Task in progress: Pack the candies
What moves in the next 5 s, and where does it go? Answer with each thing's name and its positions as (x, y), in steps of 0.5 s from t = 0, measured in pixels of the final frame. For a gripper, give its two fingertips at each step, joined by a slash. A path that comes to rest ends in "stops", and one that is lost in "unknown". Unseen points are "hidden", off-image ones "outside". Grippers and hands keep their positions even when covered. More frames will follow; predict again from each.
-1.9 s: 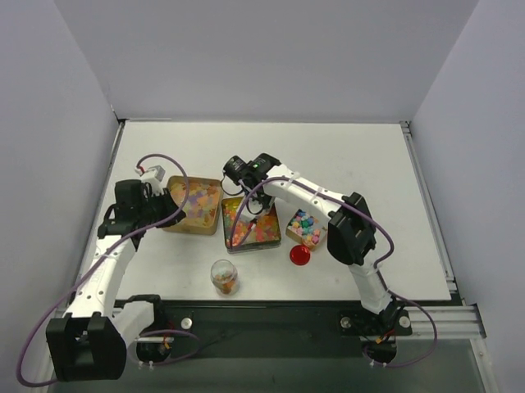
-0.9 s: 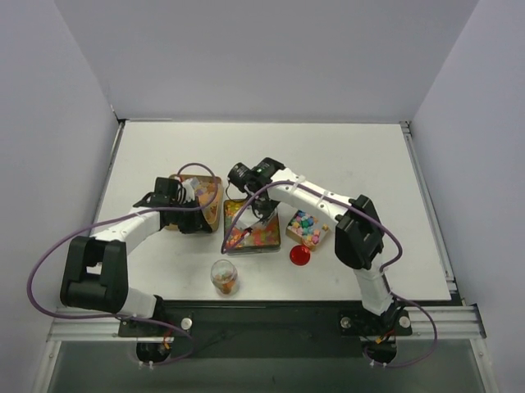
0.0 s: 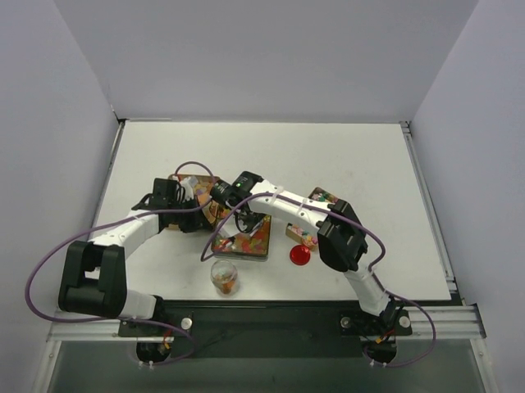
metal scoop: (250, 226) hidden hidden hidden hidden (230, 233) (234, 230) (238, 234) (239, 242) (241, 251) (236, 256)
robot's left gripper: (212, 228)/(212, 228) (204, 233)/(204, 233) (212, 274)/(212, 274) (217, 264)/(217, 264) (221, 258)/(221, 258) (219, 257)/(219, 257) (215, 251)/(217, 250) (201, 227)/(207, 224) (188, 195)/(197, 191) (173, 192)/(182, 186) (167, 197)/(177, 190)
robot's right gripper: (270, 209)/(268, 208) (266, 211)/(265, 210) (264, 214)/(263, 212) (263, 217)/(262, 215) (255, 223)/(254, 222) (254, 229)/(253, 228) (258, 234)/(257, 232) (257, 219)/(257, 218) (272, 212)/(272, 210) (277, 226)/(276, 224) (270, 229)/(268, 227)

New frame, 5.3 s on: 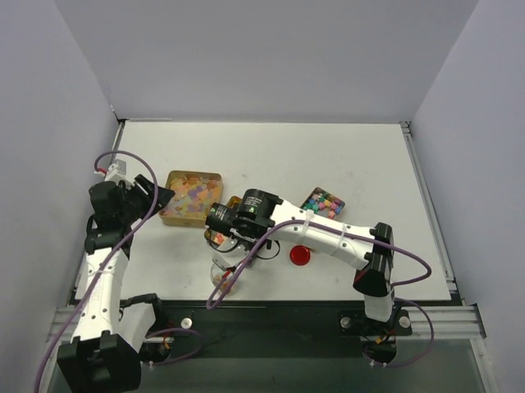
narrow tin of multicolored star candies: (316, 219) (316, 219) (316, 219) (316, 219) (316, 219) (315, 216) (312, 213) (307, 213) (302, 215) (300, 217) (297, 220)
metal scoop: (232, 259) (230, 260) hidden hidden (287, 222) (323, 201) (313, 206) (305, 212) (301, 217) (297, 222) (296, 225)
robot's left gripper: (163, 198)/(173, 191) (159, 201)/(169, 193) (159, 203)/(170, 195) (160, 204)/(170, 195) (166, 208)/(175, 199) (168, 207)/(177, 199) (167, 207)/(176, 199) (167, 208)/(176, 199) (169, 208)/(177, 200) stops
robot's right gripper: (268, 227)/(267, 225) (261, 223)/(259, 222) (254, 219)/(253, 218) (254, 217)/(252, 216) (347, 189)/(346, 188) (345, 171)/(344, 170) (343, 182)/(341, 181) (328, 185)/(327, 184) (333, 194)/(332, 193) (322, 202)/(321, 201) (324, 212)/(324, 211)

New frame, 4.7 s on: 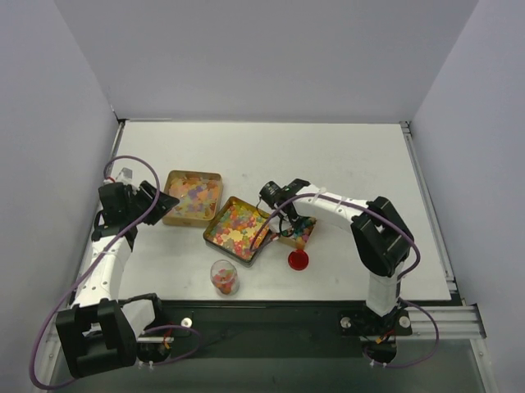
metal scoop: (294, 225) (297, 225) (300, 223) (274, 220) (242, 251) (231, 262) (228, 245) (226, 227) (223, 209) (215, 208) (277, 205)
robot's left gripper: (170, 208)/(178, 199) (174, 207)/(182, 199) (177, 198)/(185, 191) (173, 195)/(182, 188) (169, 198)/(179, 190) (166, 196)/(176, 189) (165, 199)/(176, 192) (174, 194)/(174, 194) (202, 205)/(202, 205) (205, 208)/(205, 208) (196, 181)/(196, 181)
robot's right gripper: (320, 204)/(319, 203) (326, 220)/(326, 218) (327, 223)/(326, 221) (291, 207)/(291, 205) (275, 219)/(274, 217) (262, 221)/(260, 220) (257, 221)/(255, 220) (262, 213)/(261, 212) (265, 195)/(265, 193) (246, 200)/(246, 198) (299, 199)/(299, 197)

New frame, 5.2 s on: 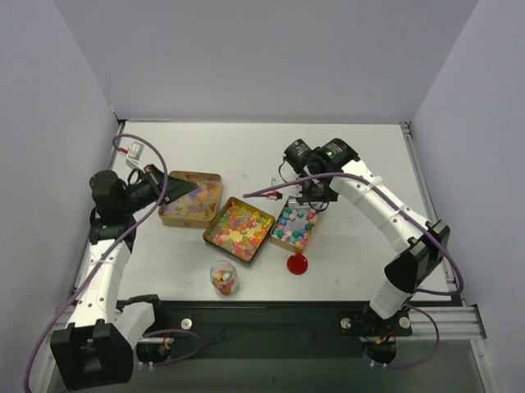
narrow tin of multicolored star candies: (296, 221) (296, 221) (296, 221) (297, 221) (297, 222) (294, 229) (292, 232) (290, 234) (286, 241) (283, 242) (282, 244)
red jar lid: (297, 264) (297, 264) (297, 264) (297, 264) (297, 264) (296, 272) (296, 275) (297, 277) (299, 282) stops
metal scoop: (305, 203) (312, 202) (310, 205) (307, 209) (302, 217) (297, 227) (295, 230) (293, 232) (290, 242) (288, 242) (288, 249)
robot's left gripper: (196, 183)/(196, 183) (197, 195)/(197, 195) (193, 198)/(193, 198) (189, 200)/(189, 200) (187, 199)/(187, 199) (185, 199)/(185, 199) (185, 199)/(185, 199) (181, 198)/(181, 198) (180, 197)/(180, 197) (178, 197)/(178, 197) (165, 193)/(165, 193)
robot's right gripper: (330, 198)/(330, 196) (337, 184)/(336, 182) (330, 179)/(329, 178) (331, 186)/(330, 185) (322, 197)/(320, 196) (316, 209)/(315, 208) (317, 223)/(316, 221) (311, 222)/(310, 220) (308, 235)/(307, 233) (304, 241)/(303, 240) (306, 249)/(306, 247)

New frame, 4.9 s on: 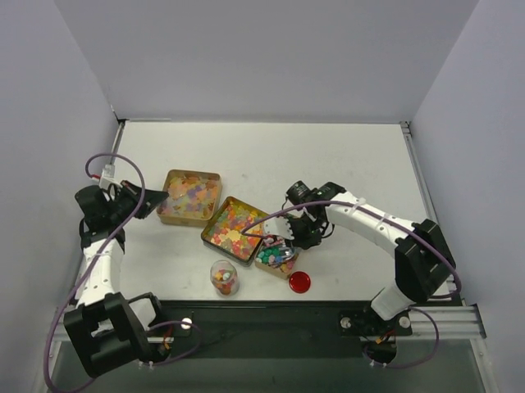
metal scoop: (288, 250) (289, 240) (283, 230) (263, 238) (244, 253) (239, 261) (236, 261) (235, 261) (278, 199) (331, 193) (345, 198)
robot's left gripper: (167, 193)/(167, 193) (158, 197)/(158, 197) (154, 196)/(154, 196) (155, 190)/(155, 190) (155, 187)/(155, 187) (155, 188)/(155, 188) (157, 191)/(157, 191) (157, 190)/(157, 190) (161, 182)/(164, 179) (177, 199)/(187, 197) (189, 211)/(200, 217)
robot's right gripper: (305, 249)/(305, 247) (310, 243)/(310, 241) (308, 237)/(308, 236) (281, 238)/(281, 236) (271, 241)/(270, 240) (268, 242)/(267, 240) (264, 235)/(263, 233) (264, 230)/(262, 228) (306, 201)/(307, 199) (350, 203)/(351, 203) (347, 207)/(355, 206)

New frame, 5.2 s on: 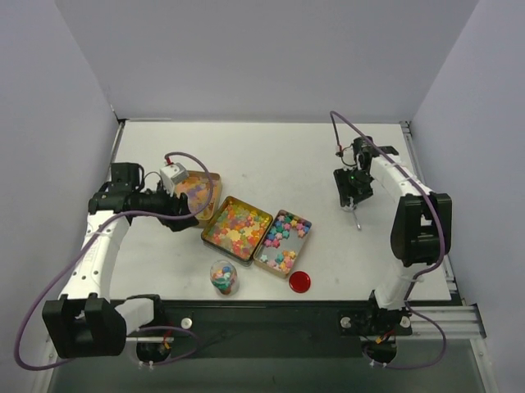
gold tin of pastel candies: (189, 197) (189, 197) (189, 197) (186, 194) (179, 190) stops
square tin of bright orange and yellow candies: (237, 230) (237, 230) (236, 229) (232, 226) (221, 220) stops
narrow tin of multicolored star candies: (282, 244) (282, 244) (280, 244) (276, 240) (267, 228) stops
robot's left gripper: (188, 210)/(199, 222) (189, 206)/(201, 226) (183, 197)/(202, 212) (177, 198)/(199, 213) (179, 199)/(200, 212) (179, 199)/(200, 211) (179, 203)/(200, 214) (178, 203)/(200, 214) (179, 203)/(201, 214) (179, 204)/(201, 215) (172, 199)/(193, 204)
robot's right gripper: (343, 207)/(352, 205) (308, 251)/(314, 228) (302, 280)/(301, 277) (290, 267)/(290, 266) (292, 259)/(290, 244) (308, 295)/(294, 271) (308, 299)/(295, 276) (305, 295)/(295, 276) (306, 295)/(296, 276) (305, 291)/(297, 275) (264, 248)/(260, 228)

